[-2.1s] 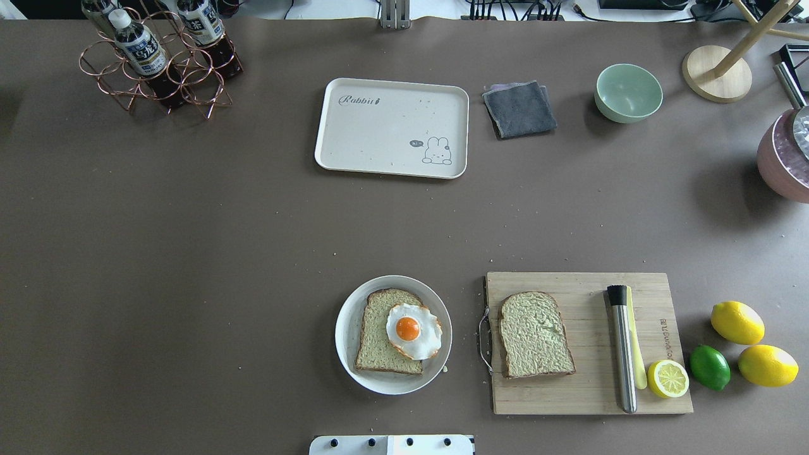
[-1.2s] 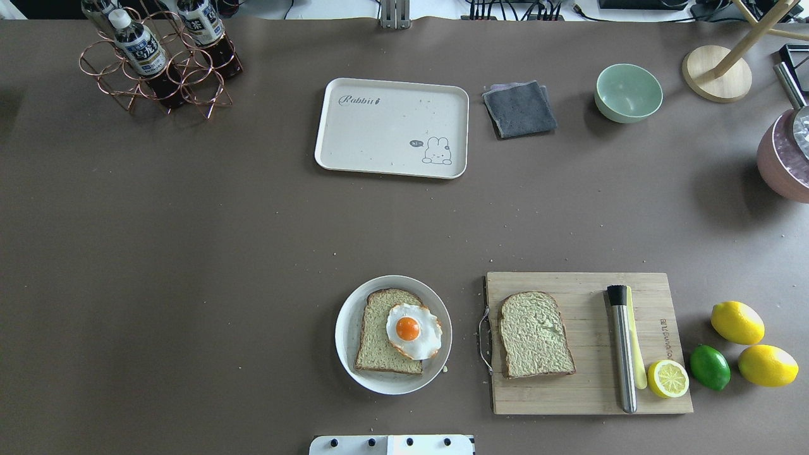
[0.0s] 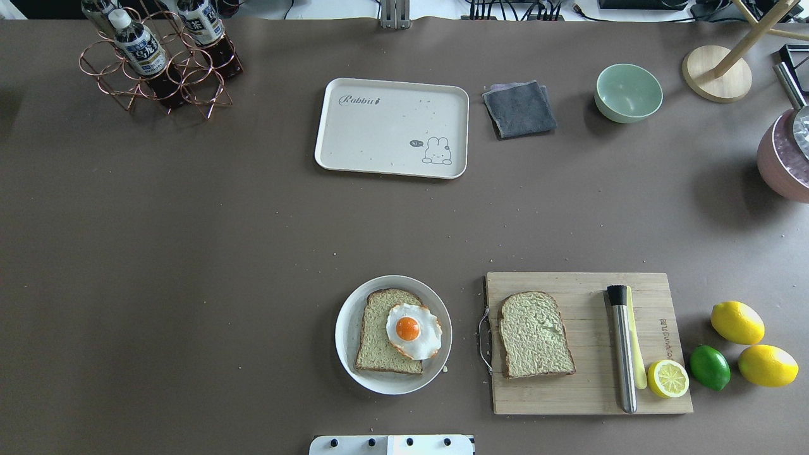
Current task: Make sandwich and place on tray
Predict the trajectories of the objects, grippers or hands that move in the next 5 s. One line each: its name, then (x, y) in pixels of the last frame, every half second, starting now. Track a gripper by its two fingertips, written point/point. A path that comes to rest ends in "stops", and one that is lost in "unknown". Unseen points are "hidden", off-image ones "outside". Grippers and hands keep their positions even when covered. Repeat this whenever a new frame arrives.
robot's left gripper: outside outside outside outside outside outside outside outside outside outside outside/(40, 181)
robot's right gripper: outside outside outside outside outside outside outside outside outside (791, 152)/outside (713, 164)/(753, 167)

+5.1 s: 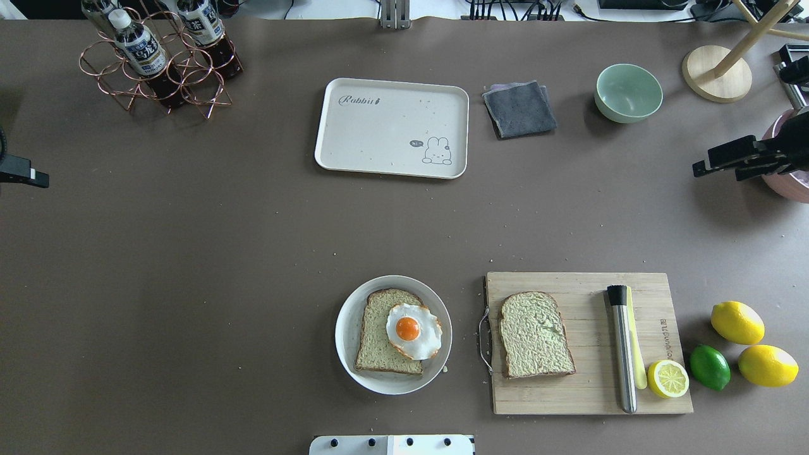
bread slice: (535, 335) (535, 335) (535, 335) (535, 335) (535, 335) (535, 335) (535, 334) (535, 329) (513, 308) (460, 292) (403, 322)
robot's left gripper: (1, 190)/(46, 182) (9, 188)/(54, 180) (10, 187)/(55, 179) (13, 186)/(58, 178) stops
robot's right gripper: (695, 172)/(735, 176) (620, 216)/(663, 220) (579, 260)/(624, 262) (556, 294)/(601, 293) (542, 319)/(586, 316) (541, 328)/(578, 324) (543, 329)/(570, 326) (555, 321)/(558, 320) (556, 290)/(559, 290) (490, 280)/(492, 280) (429, 314)/(431, 313)

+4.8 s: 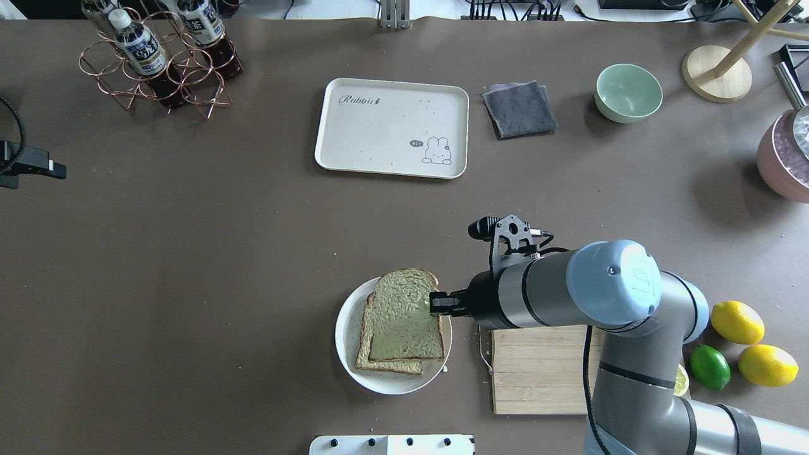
bread slice: (406, 316) (397, 333) (396, 336) (398, 336) (398, 336) (398, 336) (398, 336) (398, 336) (398, 336) (398, 336) (408, 321)
bread slice: (392, 332) (392, 332) (392, 332) (392, 332) (392, 332) (392, 332) (392, 332) (392, 332) (392, 332) (392, 332) (401, 319)
fried egg: hidden (413, 331) (413, 331) (413, 331) (413, 331) (413, 331) (413, 331) (413, 331) (413, 331) (413, 331) (423, 316)
robot's left gripper: (19, 181)/(63, 173) (17, 183)/(62, 175) (19, 182)/(64, 173) (32, 173)/(76, 166) (110, 180)/(151, 170) (204, 213)/(245, 202) (268, 263)/(313, 251) (301, 309)/(345, 298) (320, 327)/(344, 322) (331, 334)/(351, 329) (343, 330)/(345, 330)
robot's right gripper: (437, 305)/(439, 305) (424, 326)/(426, 326) (424, 332)/(428, 332) (413, 303)/(453, 304) (457, 250)/(501, 257) (513, 226)/(557, 233) (542, 224)/(586, 230) (551, 221)/(595, 228) stops

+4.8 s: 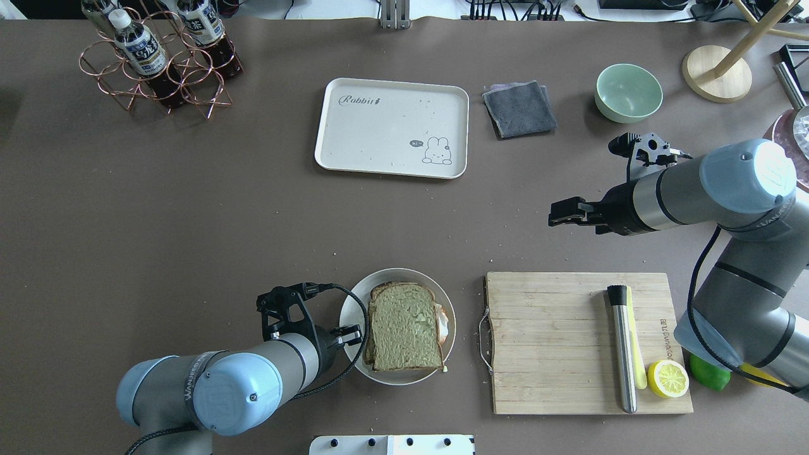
bread slice: (406, 327) (414, 306) (411, 286) (404, 191) (397, 108) (394, 101) (394, 106) (394, 112) stops
bread slice: (398, 325) (408, 305) (405, 287) (398, 195) (392, 113) (389, 106) (389, 111) (389, 116) stops
fried egg: (420, 322) (429, 301) (427, 281) (416, 184) (406, 99) (403, 92) (403, 98) (403, 103) stops
round white plate: (398, 326) (406, 309) (403, 291) (396, 197) (389, 114) (387, 107) (386, 113) stops
robot's left gripper: (341, 331)/(345, 330) (348, 320)/(350, 319) (341, 277)/(343, 276) (348, 192)/(349, 191) (346, 143)/(347, 142) (347, 137)/(348, 136) (347, 142)/(348, 141) (343, 145)/(348, 141) (331, 145)/(353, 126) (287, 156)/(318, 133) (160, 141)/(210, 127)
robot's right gripper: (551, 221)/(595, 228) (550, 219)/(593, 227) (549, 218)/(593, 225) (549, 216)/(593, 224) (548, 214)/(591, 222) (548, 211)/(591, 219) (551, 207)/(595, 216) (556, 203)/(599, 212) (551, 197)/(594, 206) (569, 183)/(613, 193) (637, 160)/(686, 162)

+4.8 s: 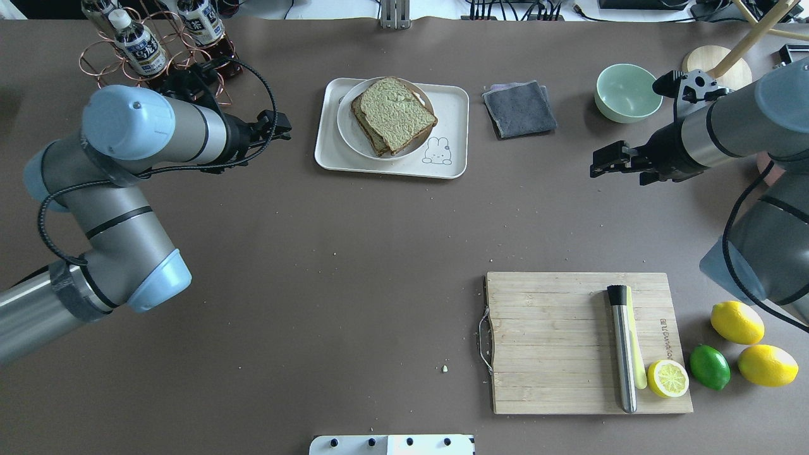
robot's left gripper: (209, 154)/(253, 135) (25, 104)/(85, 104) outside outside outside outside outside outside outside stops
robot's right gripper: (611, 167)/(658, 172) (713, 146)/(766, 140) (805, 142)/outside outside outside outside outside outside stops

